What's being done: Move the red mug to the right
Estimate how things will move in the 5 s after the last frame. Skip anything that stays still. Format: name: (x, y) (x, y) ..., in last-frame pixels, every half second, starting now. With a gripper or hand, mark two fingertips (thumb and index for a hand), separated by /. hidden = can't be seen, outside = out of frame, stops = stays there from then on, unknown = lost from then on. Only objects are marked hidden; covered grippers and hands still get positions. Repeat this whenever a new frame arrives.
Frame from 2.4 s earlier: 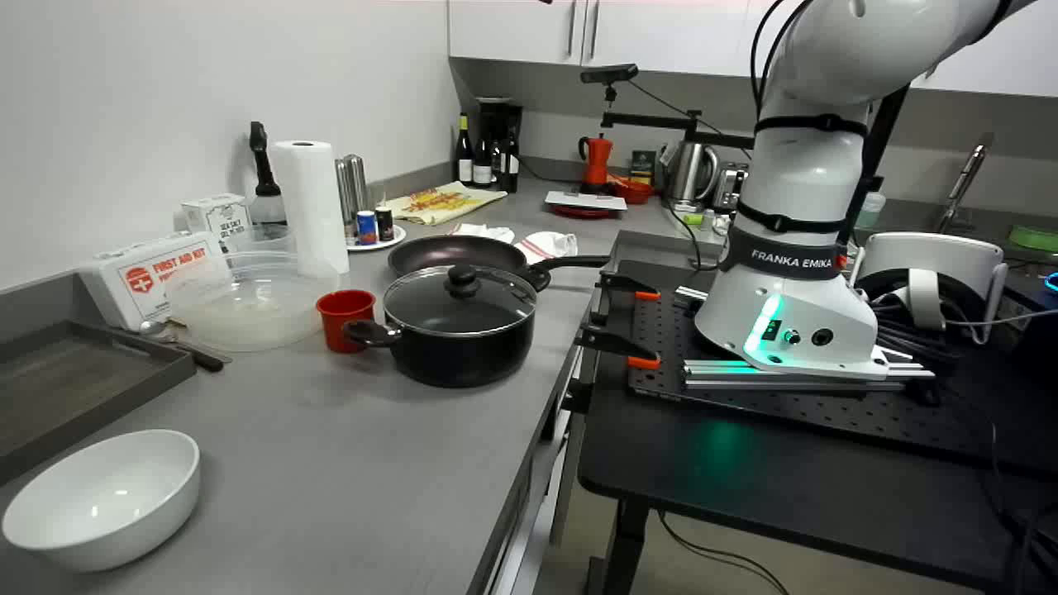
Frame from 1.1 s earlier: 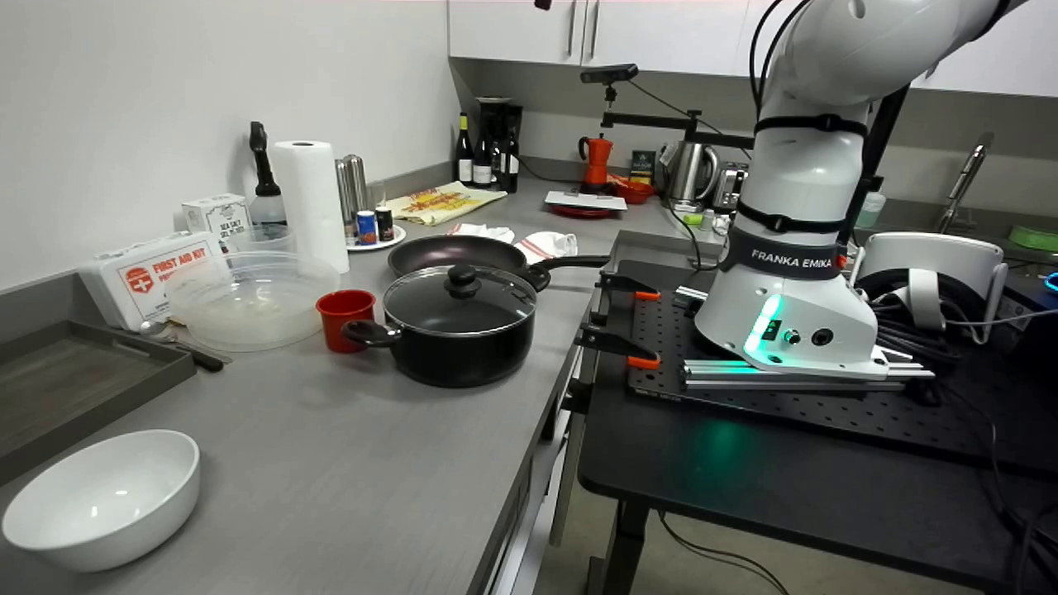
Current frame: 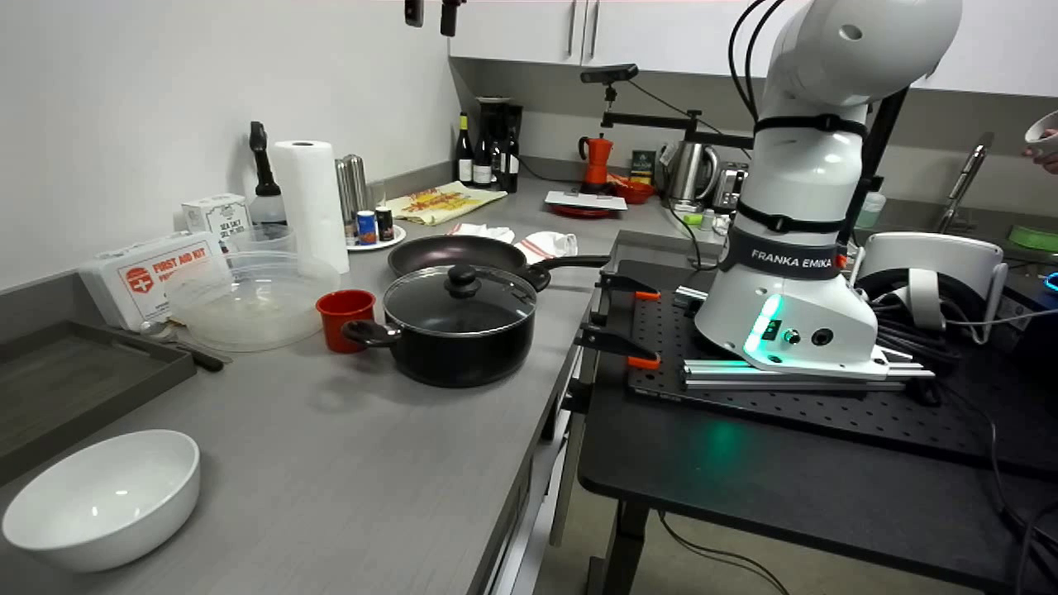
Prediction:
human hand: (1043, 139)/(1025, 154) (1045, 172)/(1024, 187) (1055, 205)/(1040, 218) (1056, 231)/(1043, 245) outside outside outside (1051, 172)/(1032, 183) (1044, 183)/(1023, 194) (1044, 197)/(1022, 210) (1047, 211)/(1025, 224)
gripper: (445, 36)/(414, 28) (407, 67)/(375, 66) (390, 107)/(368, 112) (385, 143)/(374, 155) (369, 177)/(362, 192) (349, 200)/(343, 219) (359, 223)/(354, 242) (367, 237)/(362, 257) (368, 237)/(362, 256) (369, 242)/(363, 261) (369, 255)/(363, 275)

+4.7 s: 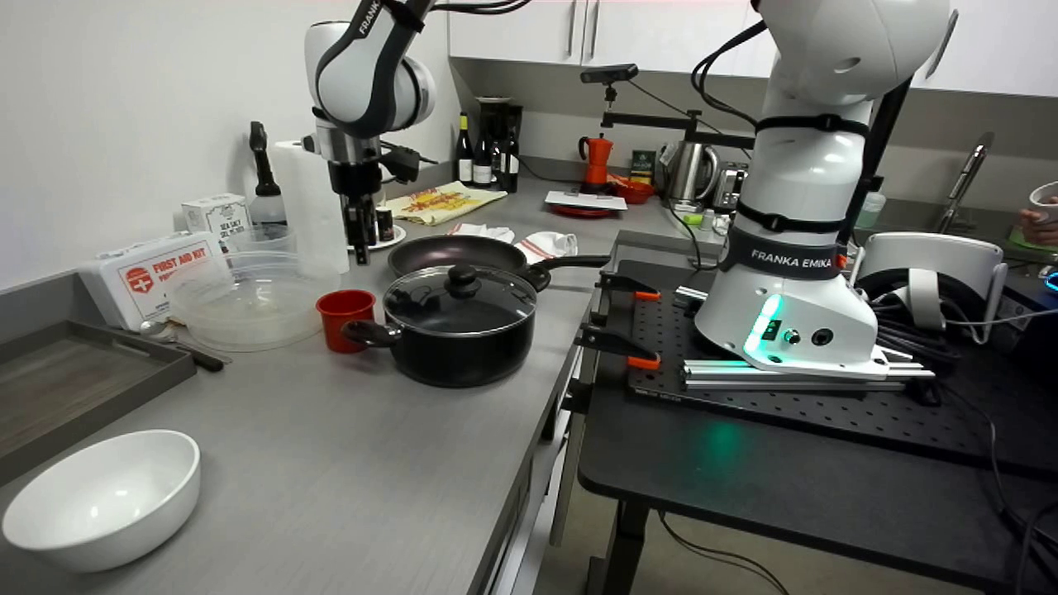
red mug: (347, 321) (347, 321) (347, 321) (347, 321) (347, 320) (349, 314) (347, 312) (342, 305) (348, 286) (352, 267) (352, 249)
human hand: (1045, 202)/(1023, 215) (1048, 216)/(1026, 229) (1039, 231)/(1018, 244) (1032, 241)/(1010, 255) (1032, 241)/(1010, 254) (1032, 235)/(1011, 249) (1040, 221)/(1018, 235) (1055, 177)/(1042, 188) (1056, 168)/(1047, 179) (1050, 158)/(1038, 169) (1035, 141)/(1012, 155)
gripper: (369, 246)/(363, 265) (369, 261)/(363, 280) (366, 274)/(360, 294) (362, 281)/(355, 300) (360, 294)/(355, 305) (356, 298)/(354, 304) (355, 300)/(354, 301) (350, 293)/(350, 295) (353, 271)/(353, 272) (359, 262)/(358, 263) (358, 240)/(357, 242)

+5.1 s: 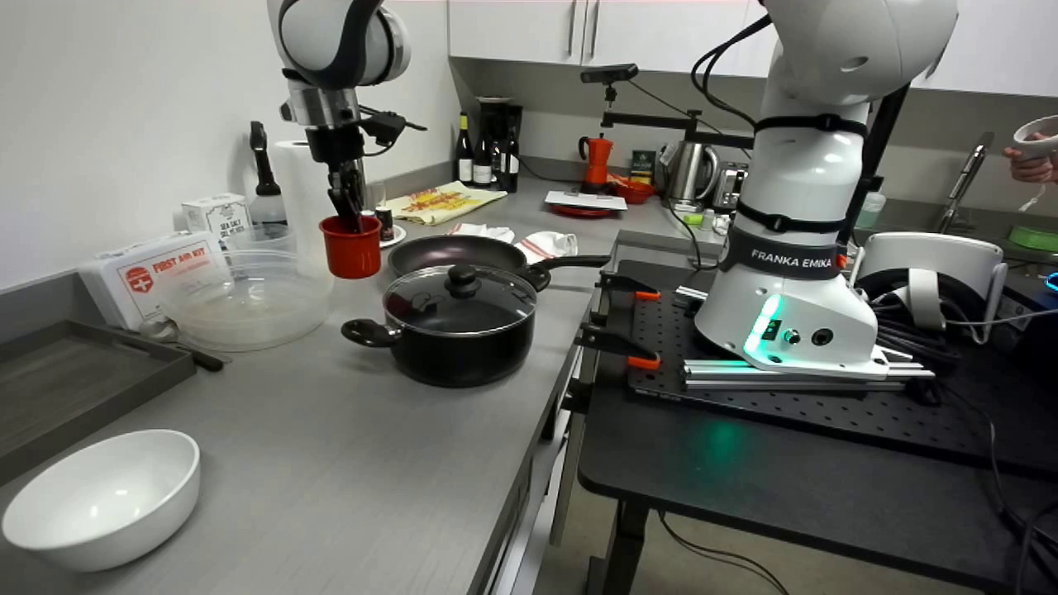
red mug: (352, 246) (364, 220) (375, 202) (385, 189) (395, 178) (404, 173) (412, 171) (402, 175) (393, 179) (387, 177) (383, 176)
human hand: (1033, 139)/(1008, 154) (1002, 156)/(979, 172) (974, 162)/(954, 178) (961, 164)/(943, 179) (949, 166)/(933, 180) (943, 169)/(926, 184) (938, 176)/(922, 189) (931, 179)/(915, 192) (924, 183)/(909, 196) (913, 194)/(899, 207) (904, 208)/(890, 221)
gripper: (359, 235)/(358, 237) (373, 210)/(372, 211) (390, 196)/(388, 196) (404, 180)/(402, 180) (413, 176)/(410, 176) (423, 171)/(420, 171) (433, 171)/(430, 171) (430, 180)/(427, 180) (412, 182)/(409, 182) (407, 171)/(404, 171) (403, 175)/(400, 175)

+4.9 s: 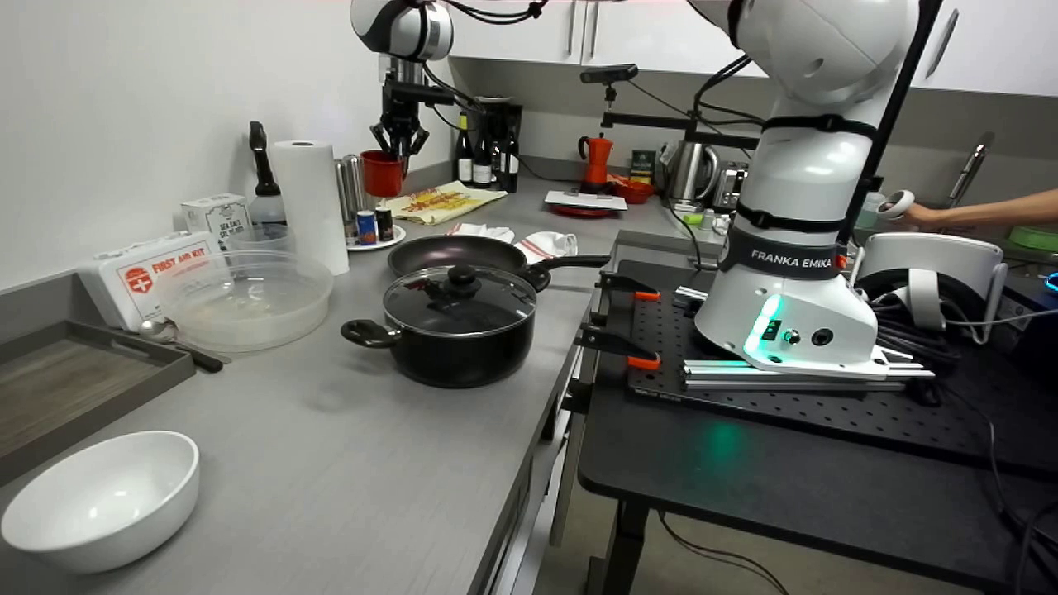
red mug: (384, 174) (377, 189) (372, 207) (369, 225) (369, 230) (369, 236) (370, 242) (367, 248) stops
human hand: (903, 207)/(889, 220) (911, 219)/(898, 232) (931, 236)/(915, 249) (943, 245)/(927, 258) (946, 248)/(929, 261) (946, 251)/(929, 265) (946, 255)/(929, 268) (946, 256)/(929, 269) (946, 251)/(929, 264) (949, 239)/(931, 252) (958, 206)/(936, 222)
gripper: (403, 173)/(401, 173) (399, 189)/(395, 189) (393, 206)/(390, 206) (391, 225)/(387, 225) (389, 228)/(386, 228) (390, 233)/(387, 234) (390, 239)/(387, 239) (388, 244)/(385, 244) (392, 242)/(380, 242) (397, 234)/(370, 235) (393, 222)/(356, 222)

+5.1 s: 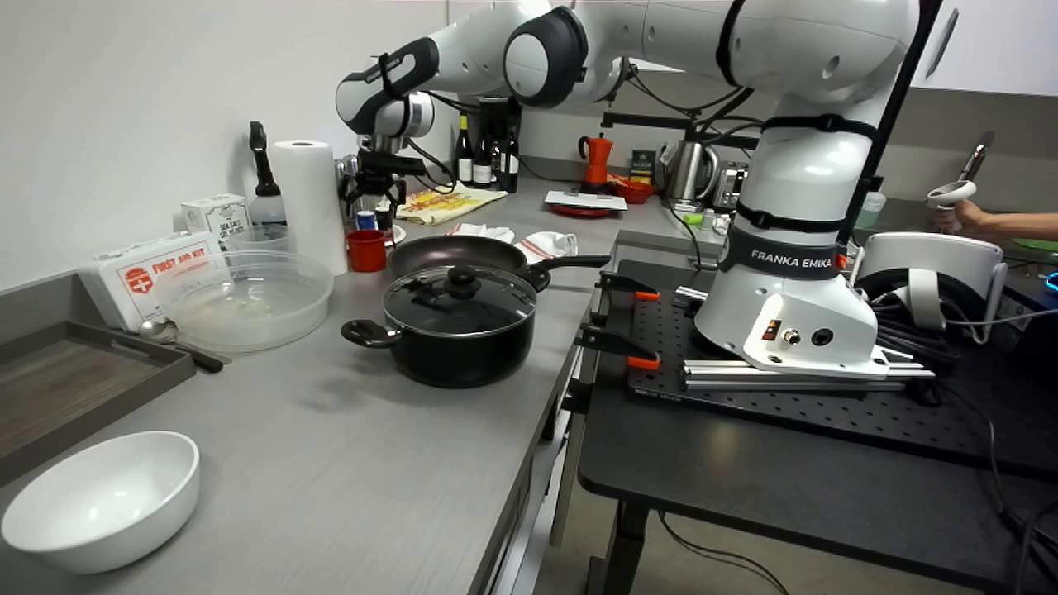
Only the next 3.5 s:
white paper towel roll: (312, 210) (301, 208) (292, 208) (293, 215) (304, 237) stops
human hand: (959, 202)/(937, 218) (999, 174)/(974, 191) (1012, 169)/(985, 186) (1028, 149)/(1000, 164) (1043, 130)/(1023, 143) (1056, 119)/(1051, 134) outside outside
gripper: (390, 219)/(353, 218) (367, 194)/(329, 190) (353, 191)/(314, 188) (356, 196)/(318, 193) (361, 195)/(325, 195) (384, 208)/(356, 211) (413, 223)/(397, 231) (419, 225)/(406, 235)

